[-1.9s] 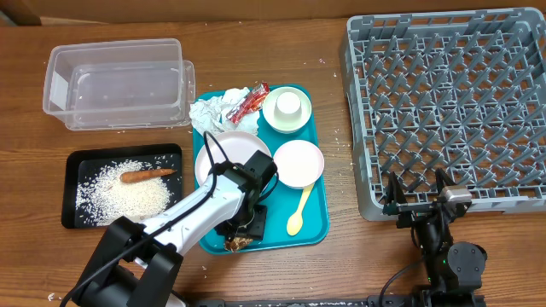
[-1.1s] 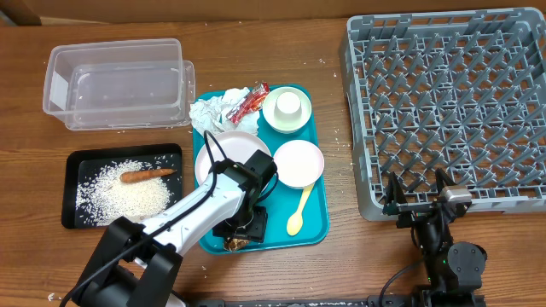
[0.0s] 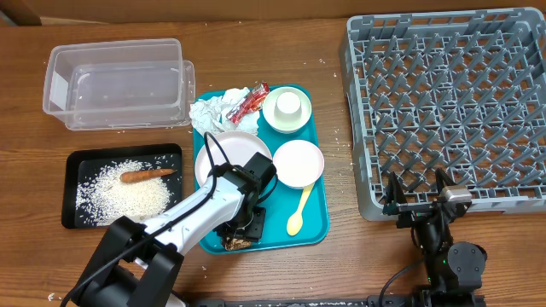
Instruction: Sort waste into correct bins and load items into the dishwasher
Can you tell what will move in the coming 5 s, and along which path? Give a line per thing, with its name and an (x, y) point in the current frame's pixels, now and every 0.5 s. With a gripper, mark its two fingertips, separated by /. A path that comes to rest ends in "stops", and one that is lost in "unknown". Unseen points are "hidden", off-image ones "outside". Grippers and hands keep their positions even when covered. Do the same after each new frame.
brown food scrap: (237, 241) (231, 235) (231, 235) (231, 235) (232, 236) (233, 237) (231, 225) (200, 194) (188, 182) stops
robot's left gripper: (235, 234)/(251, 237) (240, 224)/(244, 225) (226, 188)/(241, 188) (212, 236)/(237, 229) (218, 245)/(247, 233) (223, 245)/(244, 236) (225, 230)/(241, 224) (184, 185)/(199, 175) (148, 182)/(162, 169) (148, 177)/(166, 161) (170, 173)/(193, 158)

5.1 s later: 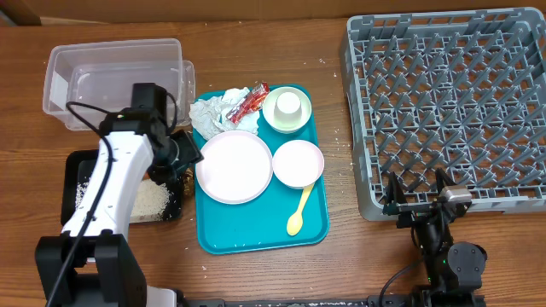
black tray with rice and carrot: (122, 186) (122, 186) (122, 186) (122, 186) (122, 186) (111, 188) (106, 189) stops
robot's left gripper: (176, 173)/(199, 159) (175, 172)/(199, 162) (187, 168)/(209, 164) (196, 169)/(196, 169) (185, 172)/(185, 172) (172, 175)/(172, 175) (168, 179)/(187, 174) (169, 188)/(188, 183) (173, 185)/(188, 181) (175, 185)/(183, 183) (145, 151)/(154, 146)

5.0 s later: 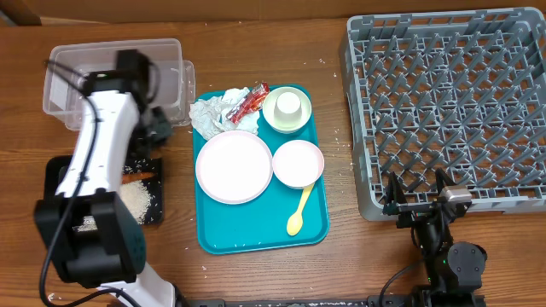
brown food scrap: hidden (128, 180) (139, 193) (138, 193) (138, 193) (138, 194) (146, 201) (157, 193) (162, 189) stops
black tray with rice and carrot: (103, 190) (103, 190) (103, 190) (103, 190) (102, 190) (102, 190) (108, 195) (119, 189) (127, 182) stops
robot's left gripper: (145, 151)/(154, 146) (114, 185)/(138, 166) (151, 178)/(169, 166) (164, 180)/(175, 174) (154, 168)/(167, 161) (160, 183)/(167, 180) (166, 184)/(166, 184) (179, 173)/(179, 173) (188, 176)/(188, 176) (189, 182)/(189, 182) (177, 170)/(196, 167)

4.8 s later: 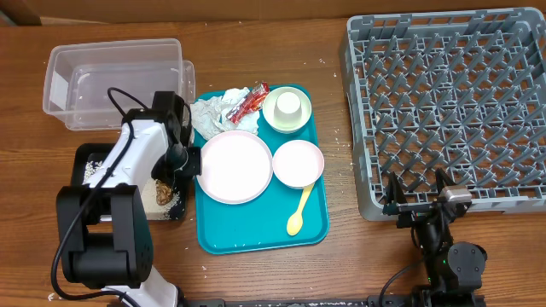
red wrapper: (248, 102) (248, 102) (248, 102) (248, 102) (248, 102) (248, 102) (248, 102) (249, 100) (232, 79) (214, 58) (150, 58)
robot's left gripper: (186, 180)/(191, 179) (178, 160)/(193, 158) (181, 107)/(221, 100) (214, 90)/(257, 89) (221, 87)/(252, 92) (225, 98)/(248, 102) (231, 104)/(243, 107) (238, 108)/(238, 108) (239, 97)/(239, 97) (206, 73)/(206, 73) (107, 75)/(121, 65)

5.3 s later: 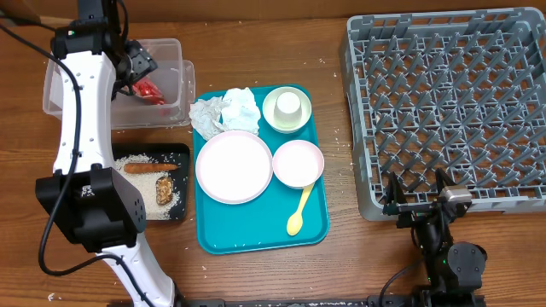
crumpled white napkin: (224, 113) (224, 113) (224, 113) (225, 114) (226, 115) (229, 104) (235, 106) (195, 78) (155, 90) (131, 98) (131, 98)
robot's left gripper: (119, 89)/(147, 68) (214, 75)/(244, 74) (210, 93)/(233, 96) (220, 85)/(242, 91) (229, 96)/(241, 100) (233, 79)/(233, 79) (234, 83)/(235, 83) (179, 49)/(180, 49) (92, 45)/(106, 38) (98, 48)/(130, 28) (75, 82)/(108, 52)

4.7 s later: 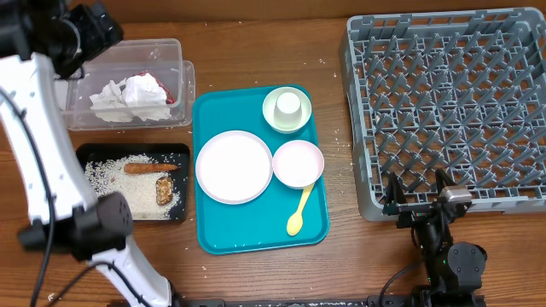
robot's left gripper: (89, 54)/(122, 31) (68, 90)/(106, 52) (65, 93)/(103, 55) stops
robot's right gripper: (392, 173)/(437, 169) (392, 173)/(437, 169) (392, 173)/(437, 169) (392, 173)/(437, 169) (375, 182)/(409, 166) (408, 203)/(422, 166) (376, 112)/(406, 100) (303, 148)/(342, 142) (277, 173)/(312, 162) (273, 185)/(298, 166) (283, 185)/(288, 181)

